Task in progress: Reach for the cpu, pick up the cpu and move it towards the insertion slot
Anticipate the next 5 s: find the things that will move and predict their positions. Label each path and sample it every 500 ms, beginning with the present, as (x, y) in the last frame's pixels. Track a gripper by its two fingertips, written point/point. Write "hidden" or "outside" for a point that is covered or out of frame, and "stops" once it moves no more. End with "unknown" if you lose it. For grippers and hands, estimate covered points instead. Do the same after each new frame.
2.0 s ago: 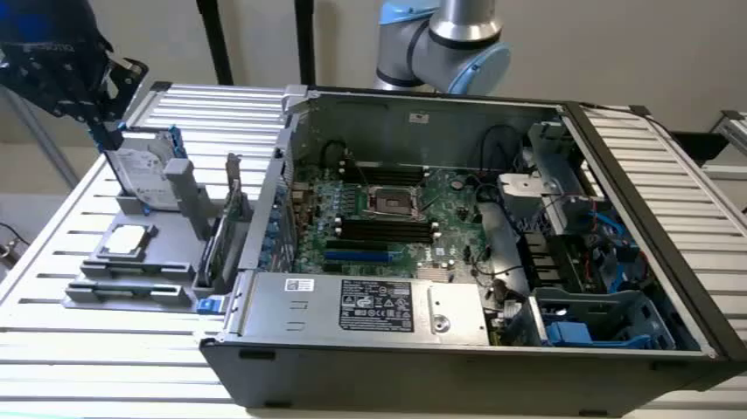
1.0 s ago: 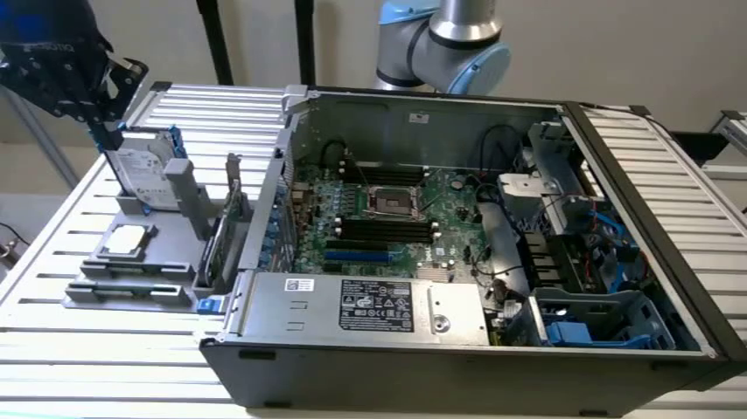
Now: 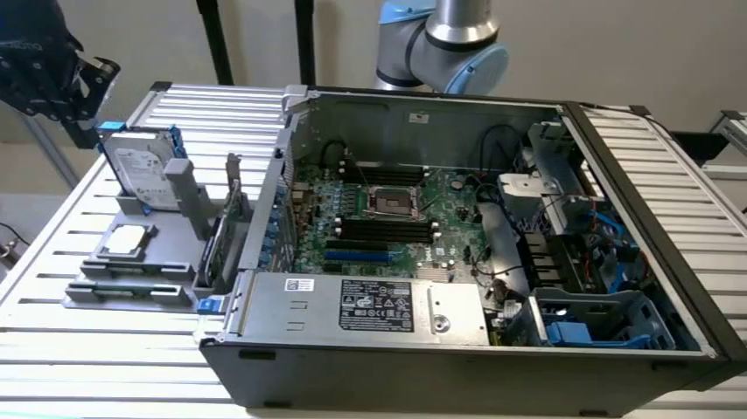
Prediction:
gripper: (90, 145)/(90, 145) (75, 144)/(74, 144) (70, 143)/(70, 143) (69, 141)/(69, 141) (64, 139)/(64, 139) (63, 138)/(62, 138) (63, 138)/(62, 138) (63, 138)/(62, 138) (69, 139)/(56, 138) (80, 138)/(44, 137) (86, 136)/(35, 135)

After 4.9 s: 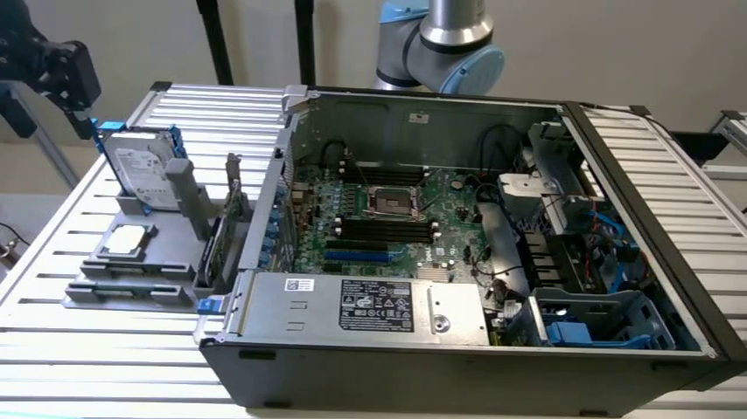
gripper: (86, 136)/(35, 135) (90, 139)/(34, 137) (94, 145)/(38, 144) (97, 151)/(43, 150) (101, 157)/(47, 156) (104, 163)/(52, 162) (107, 169)/(56, 168) (110, 175)/(59, 174) (113, 180)/(63, 179) (116, 185)/(67, 184) (119, 191)/(71, 190)

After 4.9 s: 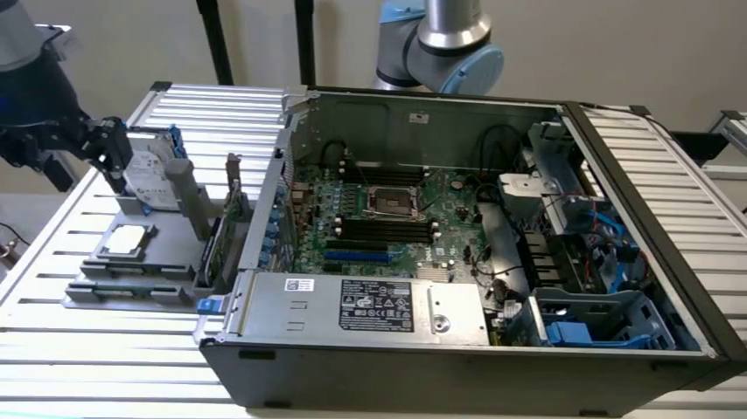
gripper: (119, 190)/(70, 189) (122, 195)/(74, 194) (124, 199)/(77, 199) (127, 204)/(81, 203) (130, 209)/(84, 208) (133, 213)/(87, 213) (135, 218)/(90, 217) (138, 222)/(93, 221) (140, 226)/(96, 226) (142, 231)/(99, 230) (144, 235)/(102, 234)

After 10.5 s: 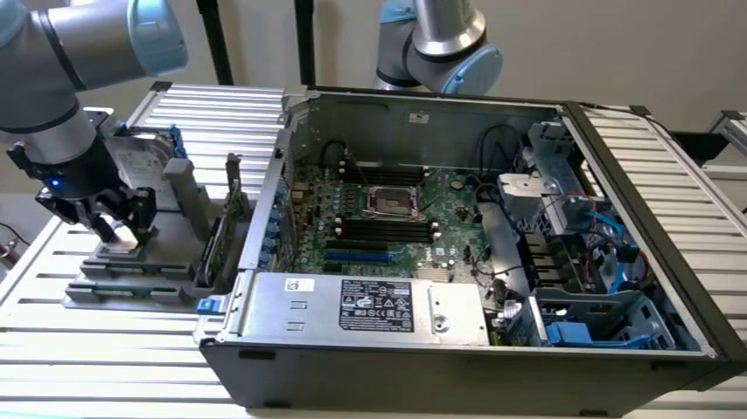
square silver CPU: (124, 240) (123, 240) (122, 239) (120, 238) (117, 233) (113, 227) (110, 219) (108, 211) (106, 202) (105, 192) (107, 183)
gripper: (143, 240)/(110, 239) (141, 240)/(111, 239) (140, 240)/(110, 239) (138, 238)/(108, 237) (136, 235)/(105, 234) (133, 229)/(102, 228) (130, 222)/(98, 221) (125, 213)/(92, 212) (122, 204)/(88, 202) (123, 195)/(88, 193) (127, 185)/(92, 183)

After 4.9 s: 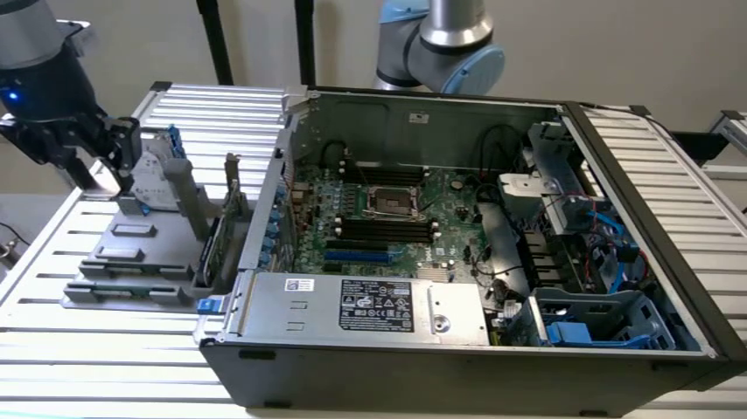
square silver CPU: (104, 185) (117, 175) (130, 166) (143, 156) (156, 146) (174, 140) (193, 137) (214, 135) (234, 135) (254, 134) (274, 134)
gripper: (126, 187)/(91, 186) (134, 177)/(98, 175) (148, 167)/(112, 166) (163, 157)/(126, 155) (180, 147)/(141, 146) (198, 140)/(159, 139) (216, 136)/(178, 135) (236, 135)/(197, 134) (256, 135)/(217, 134) (276, 135)/(237, 134) (296, 136)/(257, 134)

